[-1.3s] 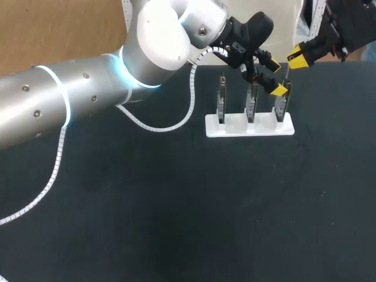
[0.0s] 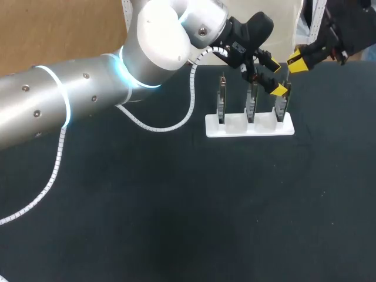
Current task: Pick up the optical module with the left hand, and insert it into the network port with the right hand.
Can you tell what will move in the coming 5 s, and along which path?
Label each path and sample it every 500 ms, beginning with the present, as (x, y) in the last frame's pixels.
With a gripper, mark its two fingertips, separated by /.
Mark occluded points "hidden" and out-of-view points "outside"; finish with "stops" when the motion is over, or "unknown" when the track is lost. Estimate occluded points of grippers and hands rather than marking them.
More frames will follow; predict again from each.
small metal optical module: (288, 73) (288, 73) (288, 73) (288, 73) (288, 74) (288, 76) (288, 76) (288, 78) (287, 81) (286, 84) (286, 85)
robot's right gripper: (289, 68)/(288, 65) (290, 72)/(287, 62) (297, 64)/(289, 44) (297, 58)/(292, 48) (287, 58)/(287, 57) (287, 62)/(287, 62) (286, 60)/(286, 60) (288, 63)/(288, 63) (287, 69)/(287, 69) (287, 72)/(286, 72) (286, 73)/(286, 73)

